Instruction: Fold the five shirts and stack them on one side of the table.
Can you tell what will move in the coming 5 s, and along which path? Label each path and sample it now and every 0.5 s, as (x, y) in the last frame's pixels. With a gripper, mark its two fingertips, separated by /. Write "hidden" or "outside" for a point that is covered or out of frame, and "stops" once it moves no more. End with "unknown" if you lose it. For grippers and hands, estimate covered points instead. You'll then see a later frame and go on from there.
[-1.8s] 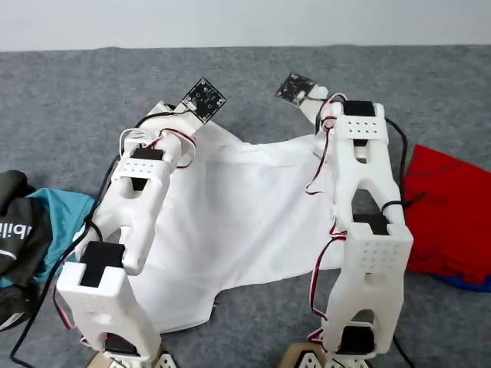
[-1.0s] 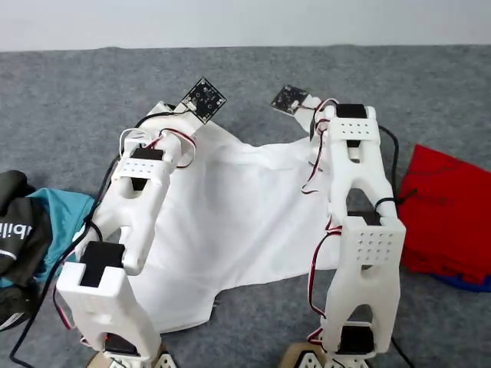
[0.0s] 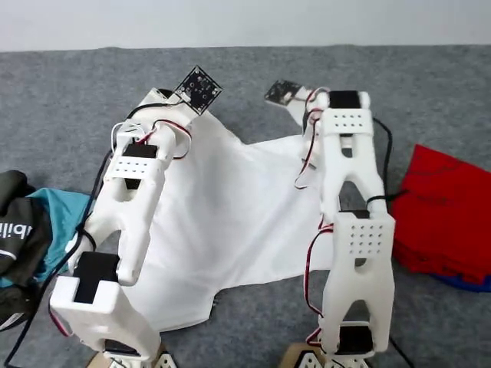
white printed T-shirt: (225, 215) (224, 211) (222, 206) (221, 201) stops
left gripper: (179, 123)/(176, 120) (173, 118)/(170, 114) (168, 112)/(163, 109) (162, 107)/(157, 103) (169, 113)/(165, 110) (176, 120)/(173, 117) (179, 123)/(176, 120) stops
right gripper: (311, 163)/(325, 152) (312, 151)/(328, 138) (314, 138)/(331, 124) (315, 125)/(334, 110) (307, 140)/(324, 126) (299, 155)/(313, 142) (302, 157)/(315, 145) (308, 155)/(321, 141) (308, 156)/(317, 147) (312, 149)/(316, 145) (312, 150)/(316, 147)

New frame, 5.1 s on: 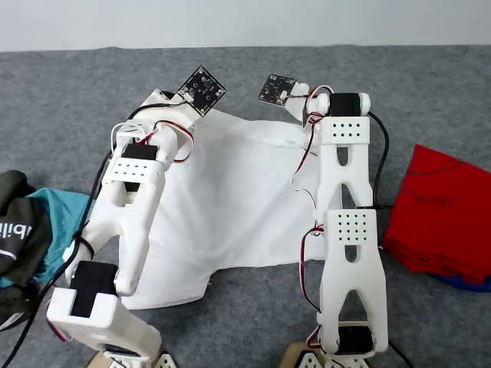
white printed T-shirt: (223, 199) (223, 204) (221, 216) (220, 224) (220, 230) (219, 232) (219, 233) (219, 233) (219, 232) stops
left gripper: (181, 123)/(178, 120) (170, 151)/(167, 148) (145, 191)/(142, 188) (131, 230)/(128, 227) (124, 268)/(120, 265) (126, 287)/(121, 283) (128, 272)/(115, 262) (123, 224)/(107, 215) (125, 214)/(108, 208) (124, 201)/(111, 196) (148, 196)/(139, 191)
right gripper: (312, 150)/(316, 147) (327, 142)/(331, 139) (331, 169)/(335, 166) (332, 203)/(336, 200) (330, 235)/(333, 232) (329, 247)/(335, 243) (326, 229)/(341, 220) (316, 188)/(334, 175) (301, 190)/(318, 179) (299, 184)/(315, 172) (299, 182)/(315, 171)

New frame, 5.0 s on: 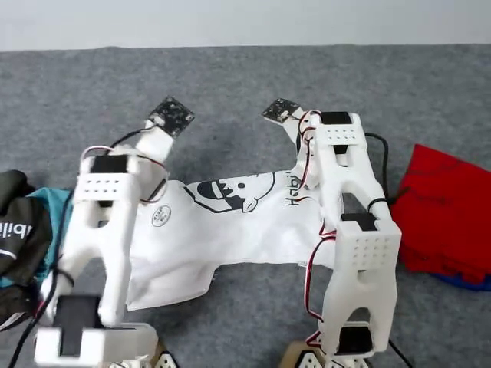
left gripper: (147, 195)/(137, 190) (146, 196)/(139, 192) (114, 185)/(107, 182) (107, 171)/(100, 168) (101, 157)/(94, 154) (95, 142)/(88, 139) (108, 149)/(102, 146) outside outside outside outside
right gripper: (299, 182)/(315, 171) (299, 182)/(315, 171) (301, 181)/(317, 170) (302, 177)/(318, 165) (303, 172)/(319, 161) (304, 167)/(321, 156) (311, 169)/(328, 157) (280, 194)/(293, 180) (218, 237)/(223, 220) (156, 289)/(154, 267) (153, 293)/(151, 273)

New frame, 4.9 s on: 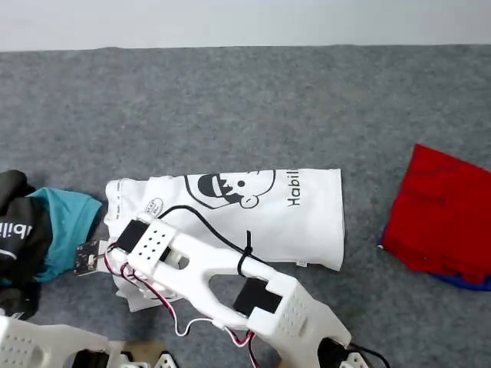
right gripper: (153, 294)/(151, 272) (152, 289)/(151, 280) (148, 285)/(147, 281) (148, 264)/(147, 260) (167, 221)/(168, 217) (183, 211)/(185, 204) (174, 219)/(176, 206) (151, 224)/(153, 209) (155, 201)/(157, 188) (157, 213)/(160, 199) (166, 212)/(169, 199)

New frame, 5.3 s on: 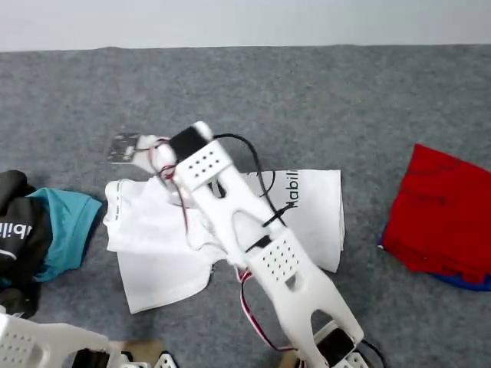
white printed T-shirt: (219, 228) (219, 228) (219, 228) (219, 230) (217, 235) (216, 238) (216, 239) (216, 240) (216, 238) (217, 235) (218, 232)
right gripper: (177, 200)/(180, 188) (166, 252)/(165, 236) (156, 290)/(153, 272) (151, 298)/(148, 284) (146, 285)/(145, 280) (141, 269)/(141, 261) (135, 287)/(132, 271) (133, 306)/(130, 291) (140, 288)/(138, 277) (150, 261)/(149, 254) (159, 235)/(159, 232)

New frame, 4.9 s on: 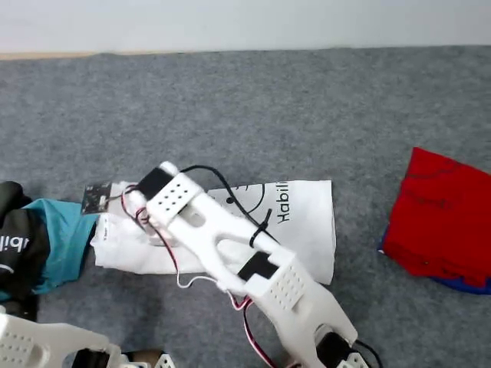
white printed T-shirt: (218, 232) (218, 232) (218, 234) (217, 238) (217, 238) (217, 238) (217, 238) (217, 238) (217, 238) (224, 239) (232, 240)
right gripper: (157, 240)/(157, 236) (169, 219)/(170, 212) (172, 229)/(175, 217) (166, 257)/(167, 244) (156, 234)/(157, 221) (168, 216)/(171, 203) (212, 190)/(219, 180) (270, 199)/(286, 193) (293, 219)/(311, 215) (306, 225)/(322, 222) (323, 228)/(336, 228)

